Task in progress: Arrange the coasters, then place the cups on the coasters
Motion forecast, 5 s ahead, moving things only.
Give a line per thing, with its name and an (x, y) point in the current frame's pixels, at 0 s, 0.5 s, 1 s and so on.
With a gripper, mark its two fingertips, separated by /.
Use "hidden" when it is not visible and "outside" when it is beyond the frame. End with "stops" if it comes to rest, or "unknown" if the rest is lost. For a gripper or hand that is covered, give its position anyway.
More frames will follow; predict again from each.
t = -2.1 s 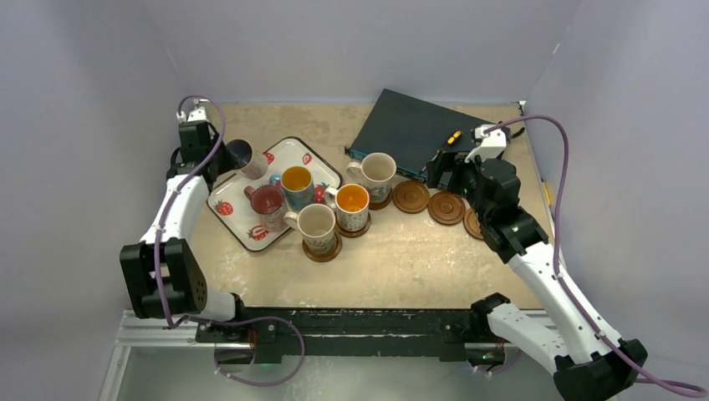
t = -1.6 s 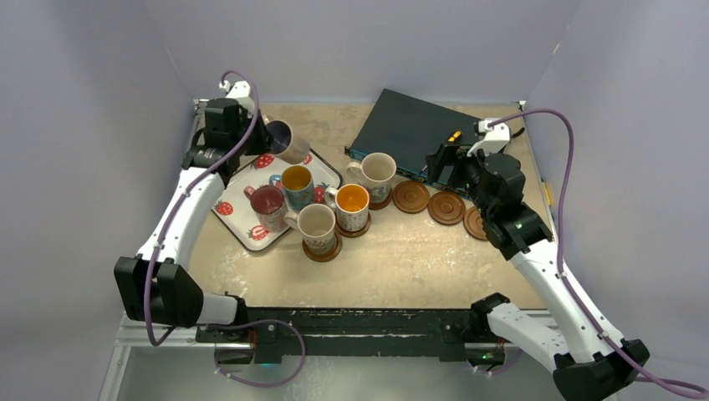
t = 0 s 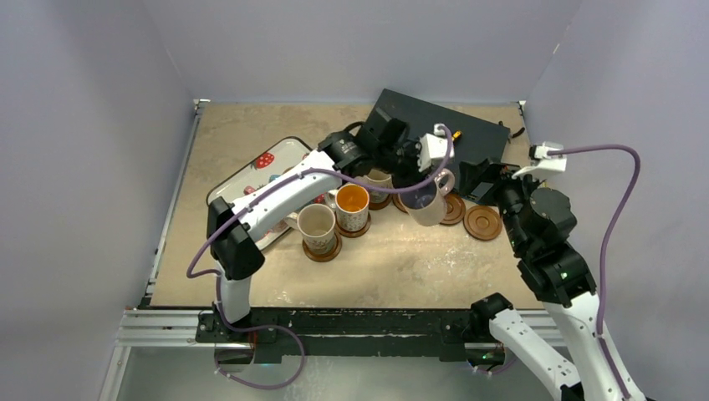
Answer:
pale mug with purple interior: (425, 200) (396, 245) (392, 251) (392, 251) (392, 251) (392, 251) (392, 251) (396, 243) (406, 220) (416, 200) (418, 190)
robot's left gripper: (429, 183)/(429, 184) (401, 230)/(401, 230) (398, 235)/(398, 236) (402, 226)/(402, 232) (379, 163)/(386, 180) (311, 137)/(327, 144) (310, 137)/(326, 143) (308, 137)/(325, 143) (304, 134)/(321, 140) (299, 133)/(317, 138) (290, 133)/(308, 137)
robot's right gripper: (464, 161)/(500, 166) (477, 163)/(512, 171) (473, 162)/(508, 170) (471, 165)/(506, 172) (451, 173)/(485, 177) (403, 231)/(423, 231) (393, 245)/(409, 244) (409, 242)/(409, 242) (420, 206)/(420, 206) (434, 197)/(435, 197) (432, 185)/(432, 185)

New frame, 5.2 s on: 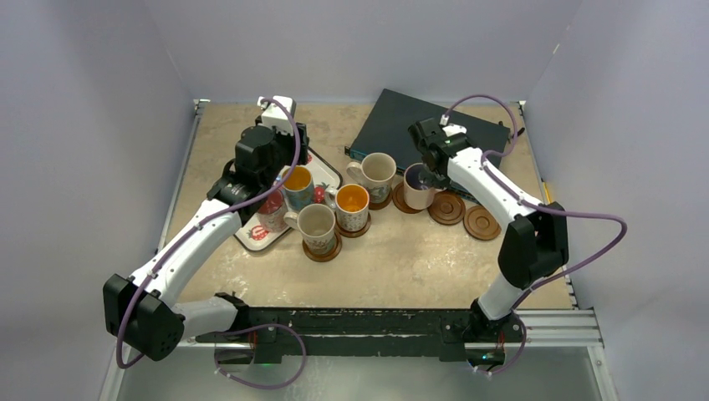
robot's right gripper: (434, 183)/(434, 183) (430, 182)/(430, 182) (428, 180)/(428, 180) (428, 177)/(428, 177) (427, 178)/(427, 178) (426, 178)/(428, 179) (419, 174)/(432, 176) (417, 170)/(431, 173) (417, 170)/(431, 173) (416, 167)/(430, 170) (418, 158)/(443, 163)

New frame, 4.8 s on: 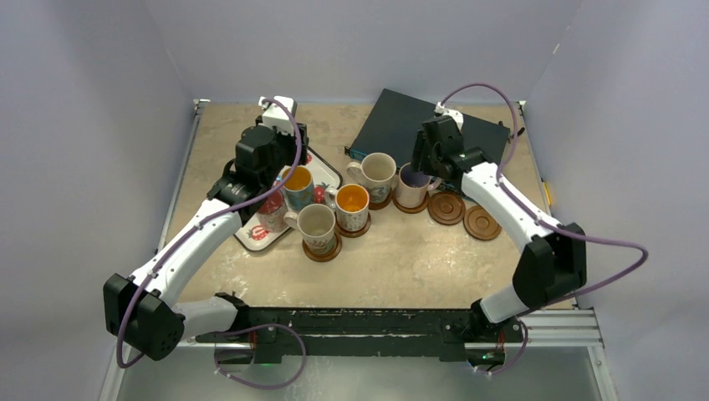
pink patterned mug: (268, 207) (268, 207) (268, 207) (268, 207) (268, 210) (262, 210) (275, 187) (308, 171) (371, 216) (389, 237) (391, 246)
robot's left gripper: (288, 134)/(307, 138) (271, 148)/(293, 149) (236, 181)/(255, 173) (246, 213)/(261, 204) (258, 217)/(262, 214) (251, 217)/(251, 217) (239, 188)/(240, 188) (293, 165)/(294, 165) (362, 206)/(363, 206) (387, 229)/(387, 229) (390, 233)/(390, 233)
robot's right gripper: (416, 161)/(438, 165) (423, 155)/(452, 159) (424, 161)/(456, 162) (422, 168)/(453, 167) (423, 169)/(454, 169) (423, 170)/(454, 170) (424, 170)/(456, 170) (424, 169)/(456, 170) (431, 169)/(462, 171) (434, 174)/(465, 180) (436, 176)/(466, 184)

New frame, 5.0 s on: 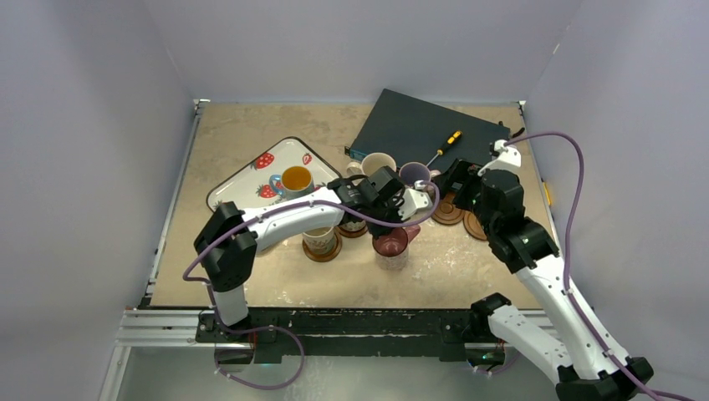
pink patterned mug: (391, 247) (386, 248) (385, 247) (385, 247) (385, 247) (393, 247) (424, 229) (449, 209) (449, 200) stops
robot's left gripper: (390, 233)/(390, 233) (388, 225)/(391, 233) (387, 186)/(396, 205) (296, 143)/(317, 147) (290, 139)/(311, 141) (285, 137)/(307, 139) (281, 135)/(303, 137) stops
robot's right gripper: (437, 176)/(467, 184) (440, 176)/(469, 186) (438, 181)/(467, 191) (397, 225)/(420, 228) (389, 239)/(407, 240) (400, 242)/(401, 242) (443, 226)/(444, 226) (469, 201)/(470, 201) (467, 195)/(468, 195) stops

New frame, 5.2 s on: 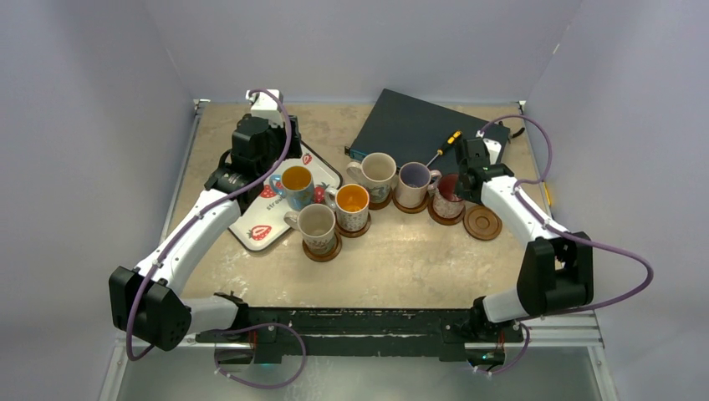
blue mug with yellow interior: (297, 187) (297, 187) (297, 187) (297, 187) (297, 187) (297, 187) (297, 187) (297, 190) (298, 193) (296, 194) (321, 177)
robot's left gripper: (276, 133)/(299, 135) (276, 133)/(299, 135) (276, 134)/(299, 135) (260, 162)/(280, 156) (277, 190)/(293, 180) (283, 188)/(291, 185) (283, 178)/(283, 178) (289, 179)/(294, 181) (283, 193)/(297, 193) (283, 193)/(283, 193) (273, 153)/(273, 153)
robot's right gripper: (465, 193)/(466, 194) (460, 188)/(470, 192) (461, 179)/(474, 184) (466, 163)/(480, 168) (463, 167)/(477, 172) stops

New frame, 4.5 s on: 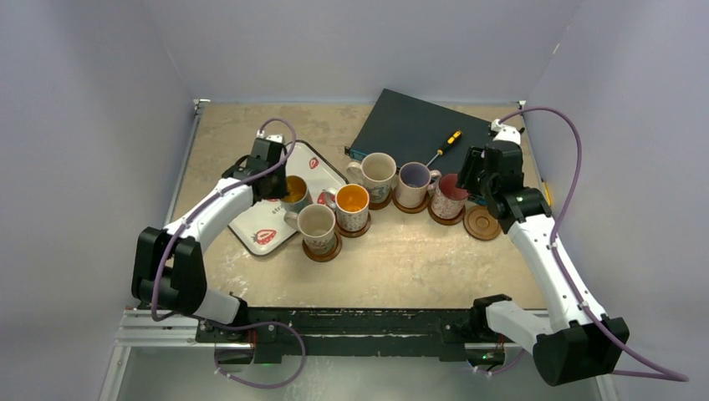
blue mug with yellow interior: (295, 194) (322, 175) (358, 187) (391, 242) (389, 253) (389, 253) (389, 254) (389, 254) (389, 251) (399, 223) (446, 179)
robot's left gripper: (282, 192)/(282, 192) (273, 151)/(273, 151) (361, 178)/(362, 178) (390, 228)/(390, 228) (389, 239)/(389, 239) (389, 227)/(394, 243) (354, 159)/(373, 180) (271, 136)/(298, 137) stops
robot's right gripper: (460, 172)/(476, 177) (460, 170)/(477, 175) (466, 164)/(483, 168) (486, 162)/(508, 171) (482, 168)/(505, 177) (477, 170)/(500, 178) (444, 193)/(463, 197) (394, 232)/(411, 233) (393, 245)/(403, 245) (405, 227)/(405, 227) (478, 173)/(479, 173)

